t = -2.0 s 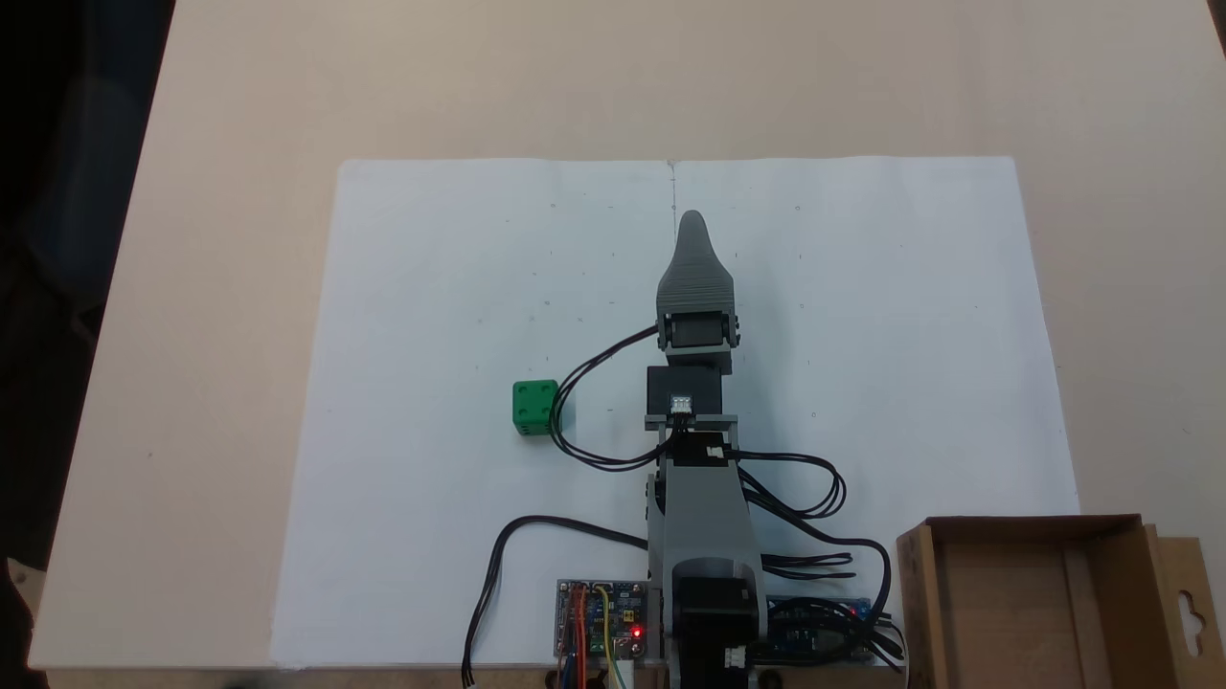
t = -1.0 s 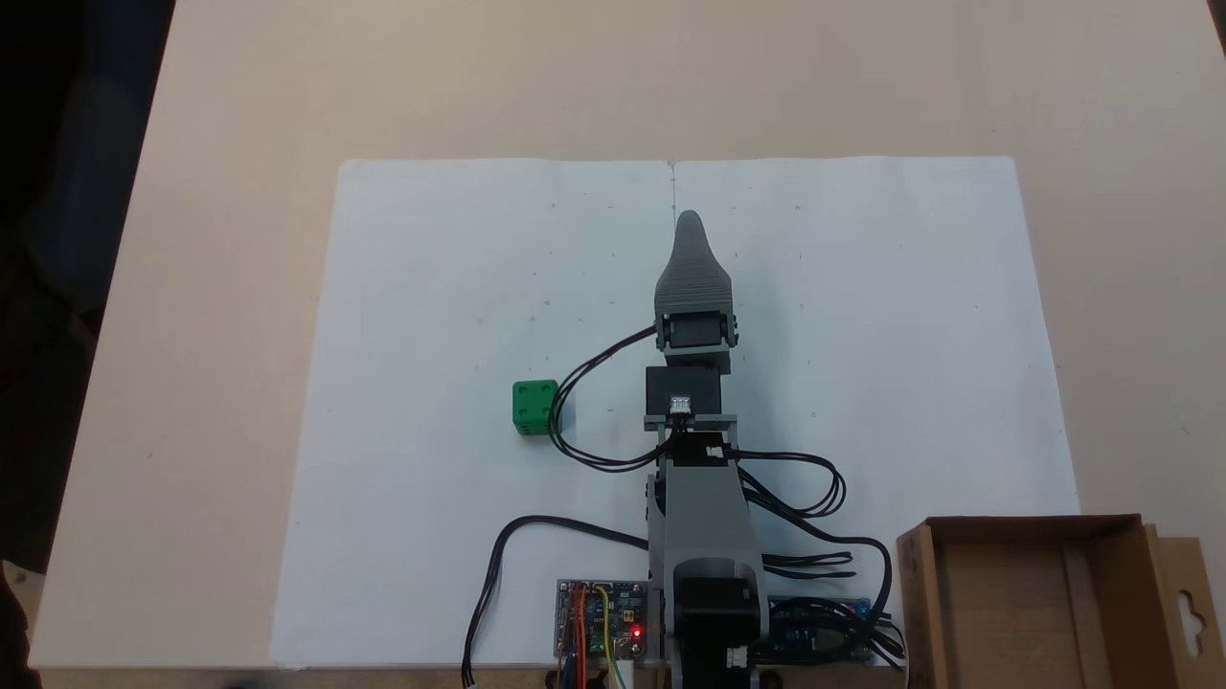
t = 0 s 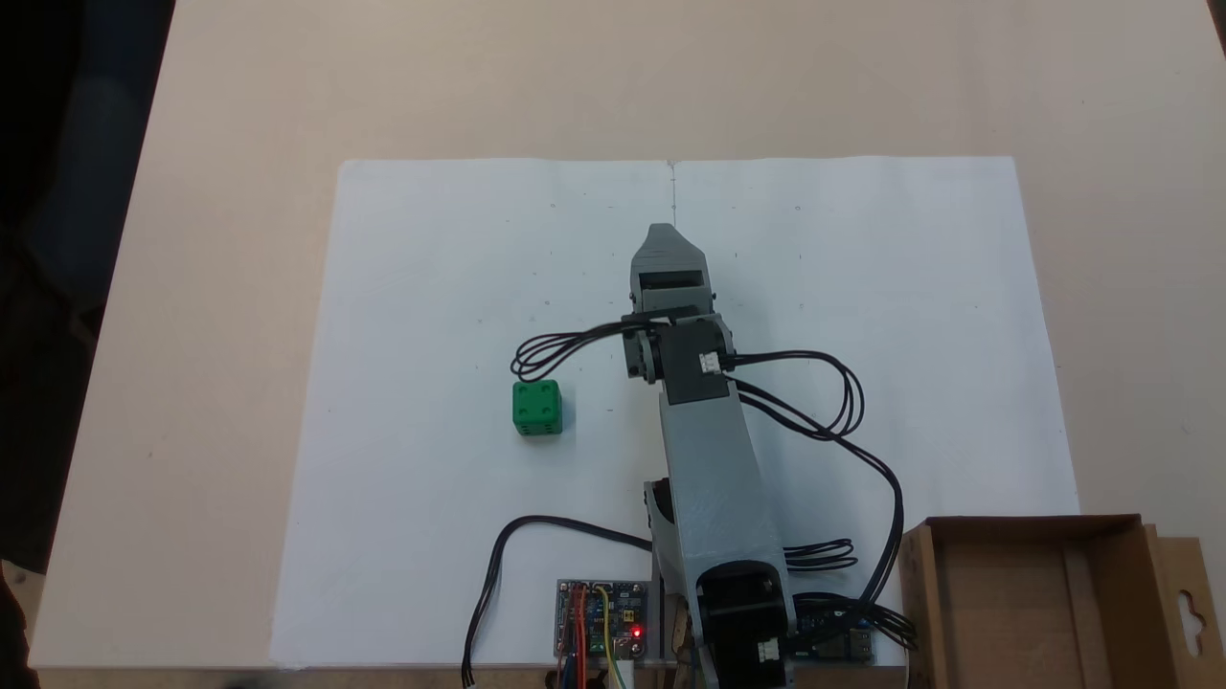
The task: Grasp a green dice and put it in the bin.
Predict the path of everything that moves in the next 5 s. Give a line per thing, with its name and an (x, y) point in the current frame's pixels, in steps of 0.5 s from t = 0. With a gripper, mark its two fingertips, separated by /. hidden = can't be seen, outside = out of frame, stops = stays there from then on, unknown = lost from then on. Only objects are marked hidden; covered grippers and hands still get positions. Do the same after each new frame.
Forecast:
gray robot gripper: (661, 226)/(663, 241) (633, 283)/(636, 296) (594, 333)/(599, 344) (561, 360)/(569, 369) (554, 354)/(573, 387) (525, 329)/(569, 398) (544, 341)/(593, 417) (560, 361)/(607, 434) (569, 381)/(610, 445) (570, 387)/(612, 450) (559, 387)/(600, 444)

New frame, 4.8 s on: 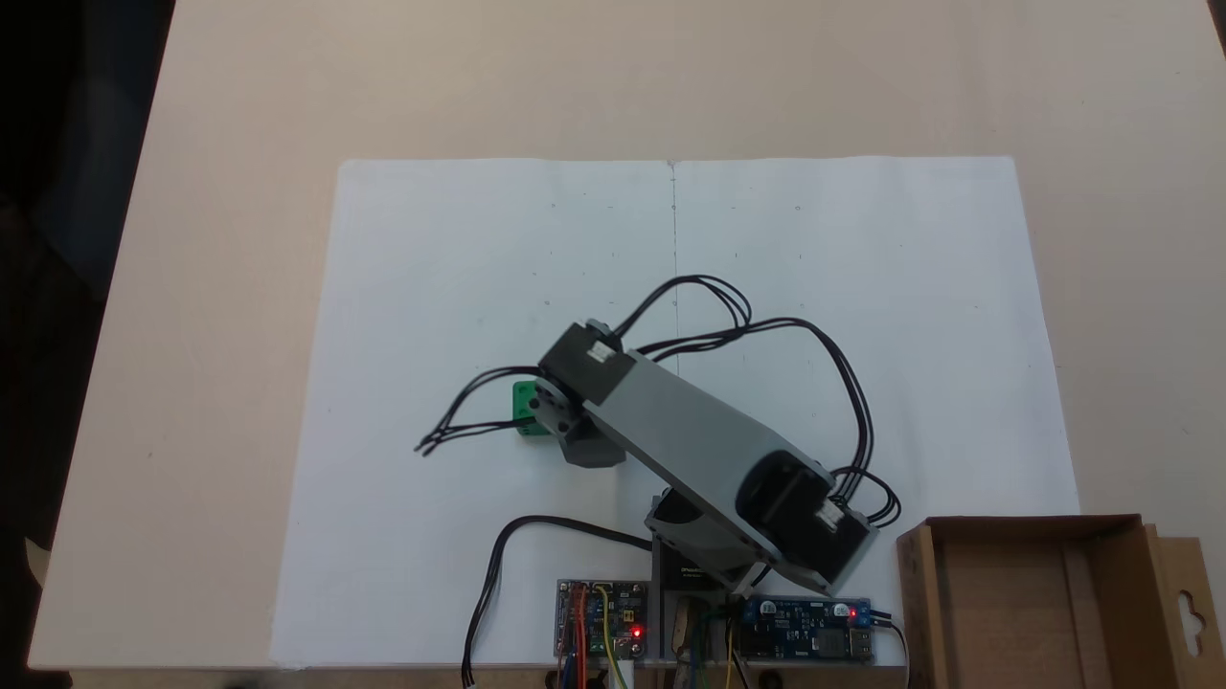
gray robot gripper: (569, 390)/(611, 450) (544, 383)/(584, 434) (525, 392)/(567, 436) (521, 393)/(563, 435) (518, 394)/(558, 435) (516, 396)/(556, 438) (517, 398)/(556, 438) (523, 402)/(555, 435) (530, 405)/(554, 432) (541, 392)/(563, 418) (611, 346)/(625, 372)

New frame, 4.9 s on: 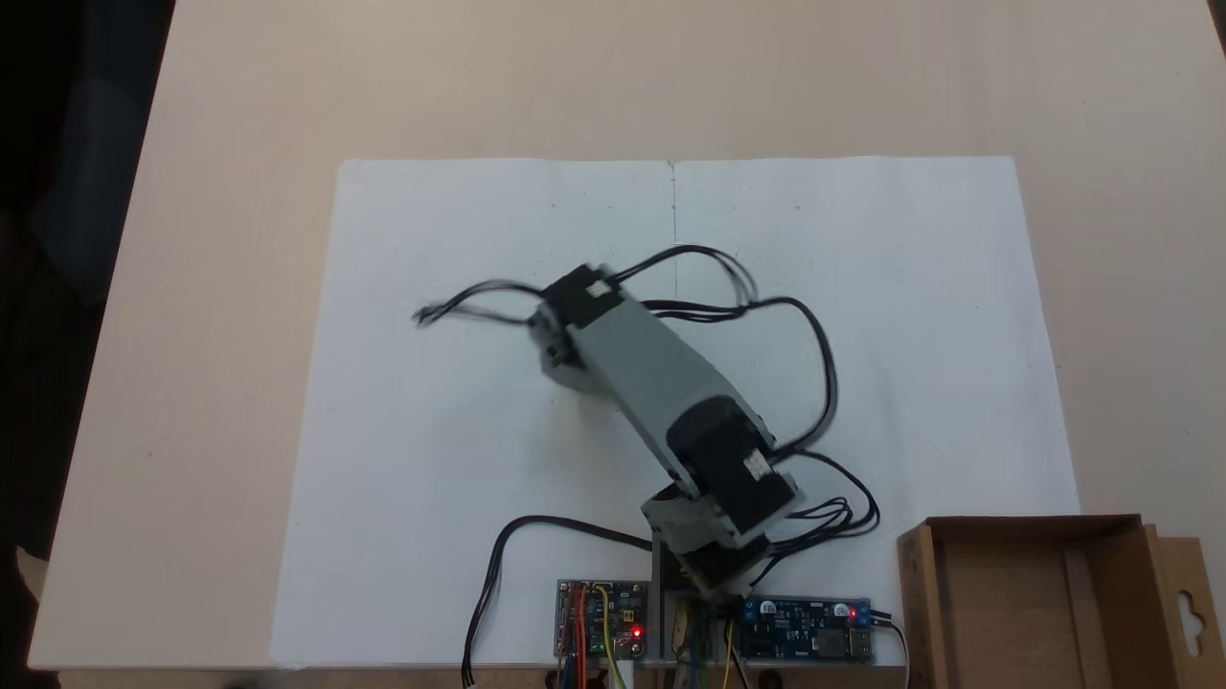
gray robot gripper: (573, 346)/(592, 373) (764, 342)/(758, 367) (954, 338)/(925, 361) (1090, 407)/(1046, 422) (1093, 539)/(1046, 539) (1110, 578)/(1037, 575) (1106, 467)/(1010, 492) (1023, 212)/(948, 297) (774, 115)/(764, 174) (711, 178)/(711, 207) (705, 234)/(705, 250)

